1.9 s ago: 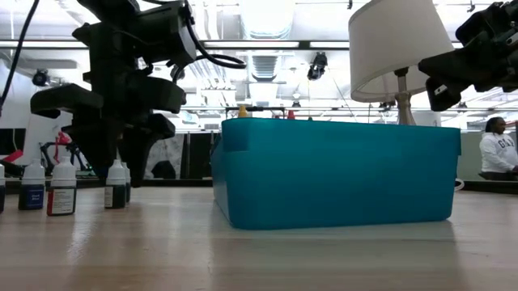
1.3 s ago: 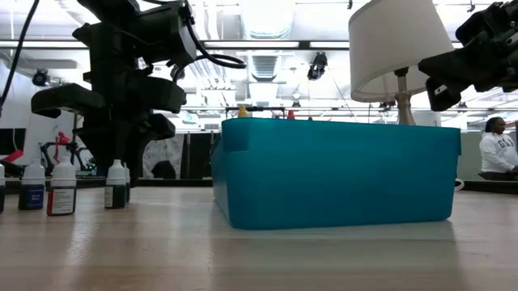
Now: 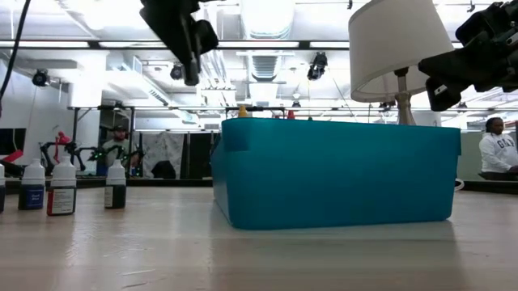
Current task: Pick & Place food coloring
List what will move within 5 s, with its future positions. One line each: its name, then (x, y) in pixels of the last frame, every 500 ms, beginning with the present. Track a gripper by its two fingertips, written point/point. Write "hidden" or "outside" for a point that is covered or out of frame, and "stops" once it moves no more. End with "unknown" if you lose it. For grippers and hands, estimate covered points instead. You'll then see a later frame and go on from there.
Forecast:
dark food coloring bottle: (190, 66) (221, 64) (243, 66) (252, 72) (249, 78) (253, 88) (258, 99) hidden hidden hidden hidden
robot's left gripper: (199, 69)/(196, 65) (238, 57)/(234, 53) (254, 60)/(248, 58) (271, 68)/(267, 65) (261, 75)/(259, 69) (249, 100)/(241, 98) (274, 93)/(267, 92) (270, 116)/(264, 116) (270, 137)/(264, 137) (270, 165)/(263, 166) (276, 165)/(270, 166)

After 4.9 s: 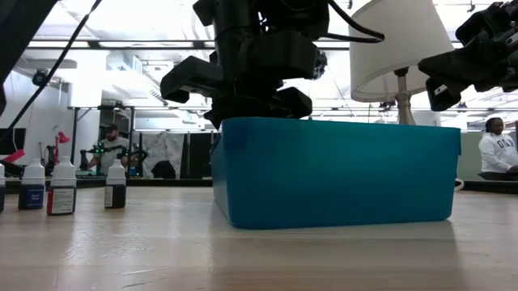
teal plastic bin: (335, 172) (335, 172) (335, 172) (335, 172) (335, 172) (335, 172) (330, 172) (329, 172) (327, 172) (323, 173) (322, 173)
robot's left gripper: (274, 166)/(268, 167) (277, 163)/(271, 164) (262, 160)/(256, 160) (271, 140)/(265, 140) (275, 138)/(266, 139) (268, 151)/(258, 153) (265, 172)/(256, 174) (266, 176)/(257, 178) (273, 175)/(258, 177) (270, 174)/(252, 177) (269, 159)/(252, 162)

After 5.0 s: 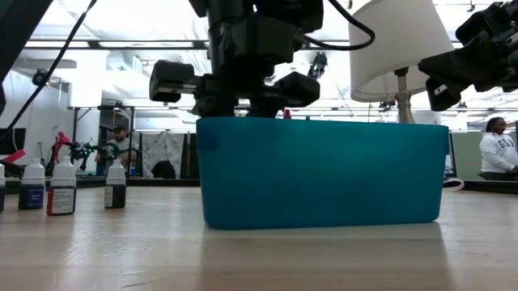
robot's left gripper: (269, 159)/(252, 162) (263, 120)/(247, 121) (212, 88)/(199, 82) (177, 77)/(164, 69) (127, 107)/(109, 100) (142, 140)/(125, 136) (144, 164)/(128, 163) (140, 177)/(124, 176) (148, 175)/(132, 174) (143, 185)/(127, 184) (143, 186)/(127, 185)

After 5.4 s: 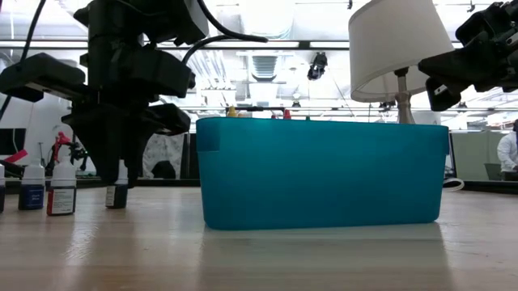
white-labeled dark food coloring bottle: (117, 185) (124, 161) (171, 91) (221, 88) (242, 100) (241, 124) (273, 102) (293, 75) (309, 63) (326, 96) hidden
robot's left gripper: (139, 186)/(131, 185) (143, 164)/(136, 163) (186, 90)/(180, 87) (235, 76)/(230, 73) (260, 92)/(254, 89) (258, 124)/(251, 123) (282, 104)/(275, 102) (315, 39)/(310, 36) (315, 55)/(311, 52) (335, 82)/(332, 78) (328, 124)/(325, 122)

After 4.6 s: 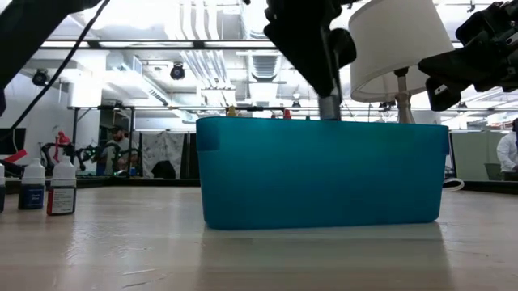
robot's left gripper: (338, 86)/(335, 83) (328, 134)/(324, 133) (335, 132)/(328, 132) (327, 157)/(320, 157) (337, 158)/(329, 159) (333, 171)/(326, 173) (335, 171)/(328, 172) (338, 168)/(326, 171) (334, 163)/(323, 165) (332, 143)/(321, 145) (326, 125)/(316, 125)

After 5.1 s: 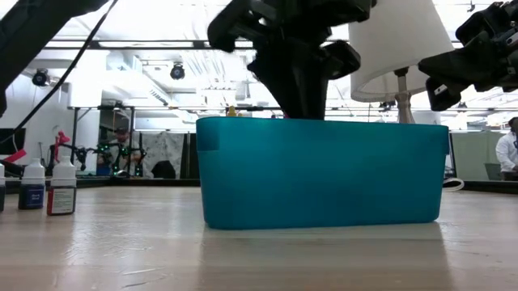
robot's left gripper: (322, 119)/(312, 118) (288, 90)/(278, 87) (246, 83)/(235, 79) (188, 88)/(173, 85) (146, 93)/(130, 89) (145, 100)/(111, 91) (109, 112)/(68, 101) (90, 151)/(45, 145) (86, 168)/(39, 165) (81, 179)/(31, 177) (82, 193)/(32, 193)

